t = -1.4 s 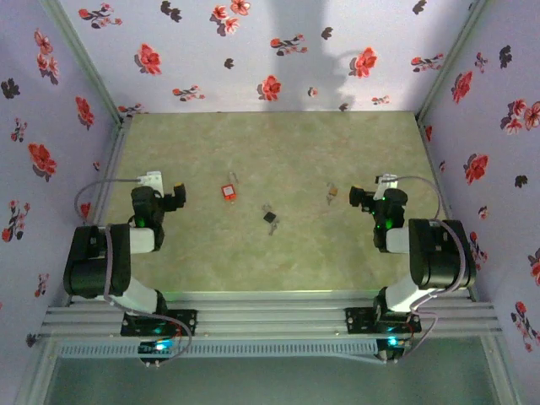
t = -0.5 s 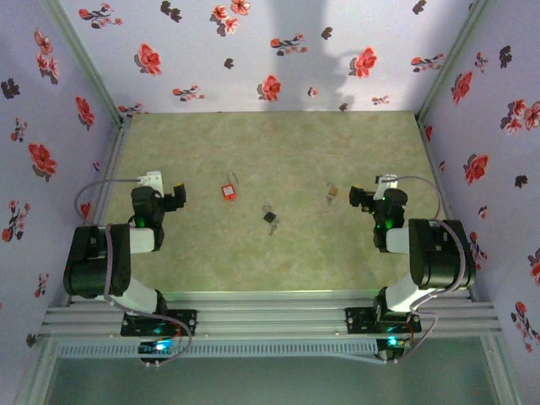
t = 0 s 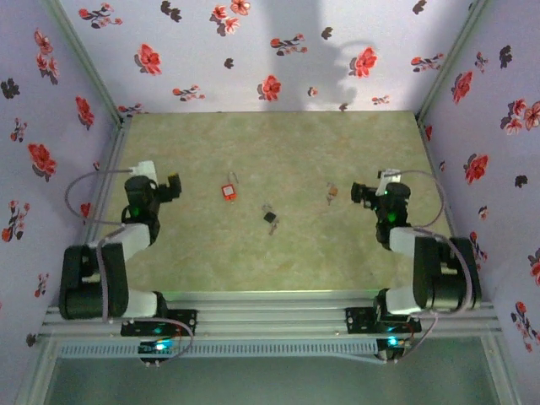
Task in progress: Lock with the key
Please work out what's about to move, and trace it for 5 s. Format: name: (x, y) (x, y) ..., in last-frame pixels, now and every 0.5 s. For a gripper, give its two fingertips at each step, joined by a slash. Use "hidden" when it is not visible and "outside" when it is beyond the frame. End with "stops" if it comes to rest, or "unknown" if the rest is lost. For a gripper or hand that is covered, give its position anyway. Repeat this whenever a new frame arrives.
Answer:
robot's left gripper: (142, 180)/(171, 175) (150, 175)/(166, 159) (172, 176)/(192, 159) (175, 189)/(201, 176) (179, 190)/(206, 180) stops
robot's right gripper: (359, 183)/(387, 186) (362, 144)/(379, 158) (315, 157)/(342, 165) (310, 184)/(337, 187) (323, 187)/(345, 192) (328, 191)/(343, 195) (328, 193)/(340, 197) stops

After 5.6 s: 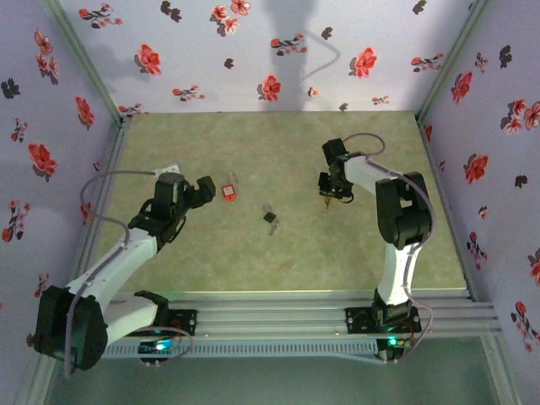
brass padlock with keys: (327, 193) (311, 197) (299, 197) (293, 197) (291, 198) (289, 198) (287, 198) (287, 198) (286, 199) (282, 202) (282, 204)
robot's left gripper: (180, 191)/(207, 181) (192, 190)/(217, 180) (230, 198)/(249, 187) (262, 189)/(277, 178) (274, 193)/(284, 184) (281, 191)/(288, 186) (283, 191)/(287, 188) (285, 189)/(286, 189) (284, 189)/(285, 188) (283, 190)/(284, 190) (282, 196)/(282, 195)
robot's right gripper: (325, 194)/(331, 195) (310, 199)/(315, 199) (298, 198)/(304, 199) (293, 199)/(298, 199) (290, 200)/(295, 200) (288, 201)/(293, 201) (286, 202)/(291, 202) (286, 202)/(291, 202) (283, 202)/(293, 203) (280, 204)/(289, 204) (282, 205)/(289, 205)

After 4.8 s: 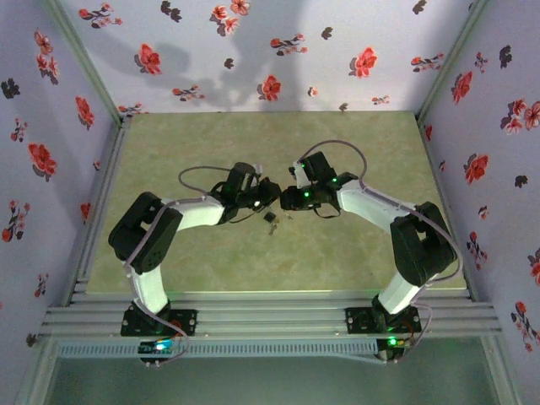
robot's left gripper: (283, 193)/(283, 192) (281, 196)/(282, 196) (281, 191)/(281, 191) (281, 191)/(281, 190) (280, 190)/(281, 189) (279, 190)/(280, 190) (277, 190)/(278, 189) (276, 193)/(276, 192) (274, 193)/(274, 193) stops
robot's right gripper: (282, 204)/(289, 204) (281, 205)/(289, 205) (281, 206)/(288, 205) (280, 202)/(287, 202) (279, 204)/(286, 204) (281, 204)/(284, 204) (281, 204)/(282, 204) (279, 207)/(280, 207) (278, 207)/(279, 207) (277, 204)/(278, 204) (277, 202)/(278, 202)

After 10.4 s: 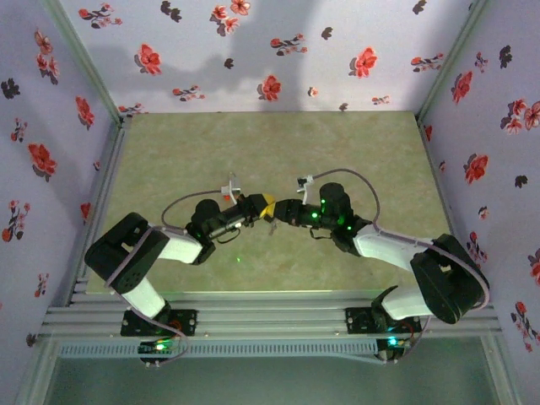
robot's left gripper: (274, 199)/(274, 198) (273, 200)/(273, 199) (264, 197)/(265, 192) (264, 197)/(265, 191) (263, 206)/(264, 201) (263, 207)/(264, 203) (262, 211)/(263, 208) (262, 212)/(263, 207) (261, 210)/(262, 205) stops

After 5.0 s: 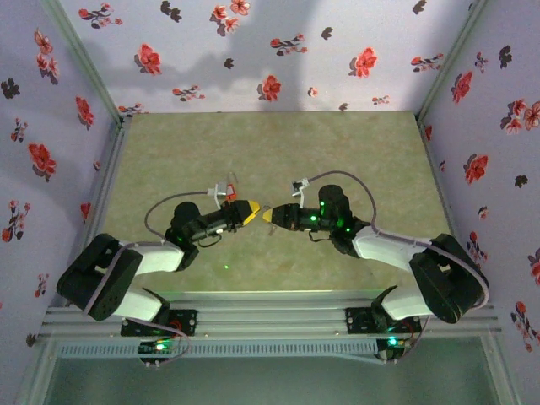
robot's right gripper: (265, 216)/(266, 216) (266, 217)/(267, 217) (266, 217)/(267, 217) (266, 216)/(266, 217) (265, 214)/(266, 214) (263, 211)/(263, 211) (261, 207)/(262, 207) (262, 207)/(262, 207) (262, 208)/(262, 208) (263, 211)/(267, 211) (272, 208)/(278, 208)

